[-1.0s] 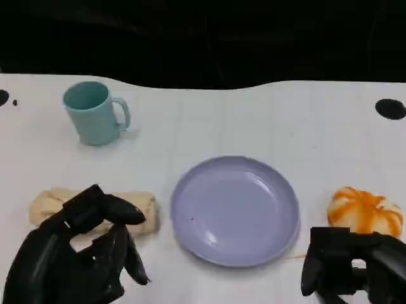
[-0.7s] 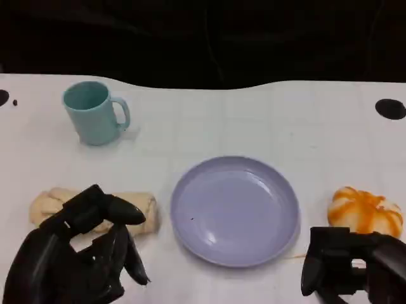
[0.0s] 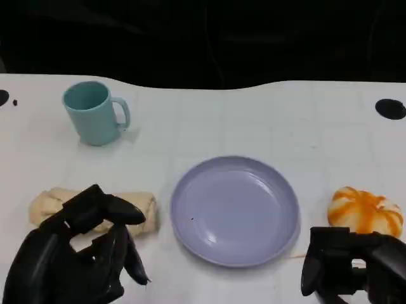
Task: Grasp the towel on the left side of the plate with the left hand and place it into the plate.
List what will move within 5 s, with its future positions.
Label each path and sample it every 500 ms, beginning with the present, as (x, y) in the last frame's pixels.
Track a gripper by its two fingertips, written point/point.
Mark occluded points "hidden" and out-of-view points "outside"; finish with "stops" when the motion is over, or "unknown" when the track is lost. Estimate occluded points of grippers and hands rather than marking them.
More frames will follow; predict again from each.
rolled beige towel: (94, 213) (94, 213) (94, 213) (94, 213) (94, 214) (97, 211) (119, 189) (179, 187) (218, 193) (229, 193) (228, 205)
left black robot gripper: (147, 282)/(145, 219) (142, 258)/(144, 200) (127, 243)/(138, 179) (107, 242)/(120, 169) (106, 239)/(120, 195) (109, 231)/(122, 197) (134, 214)/(142, 174) (191, 213)/(202, 170) (222, 220)/(238, 166) (224, 224)/(249, 149) (212, 222)/(231, 132)
right black robot gripper: (324, 297)/(306, 294) (323, 298)/(305, 295) (322, 300)/(304, 296) (322, 301)/(304, 298) (321, 303)/(304, 301) stops

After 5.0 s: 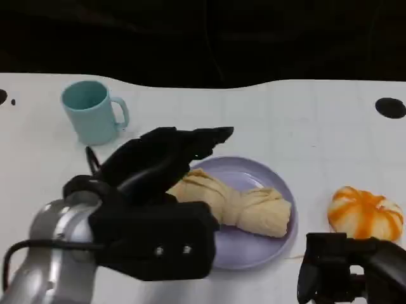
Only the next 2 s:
left black robot gripper: (214, 223)/(233, 130) (184, 213)/(203, 163) (170, 238)/(182, 189) (160, 272)/(163, 215) (154, 292)/(152, 230)

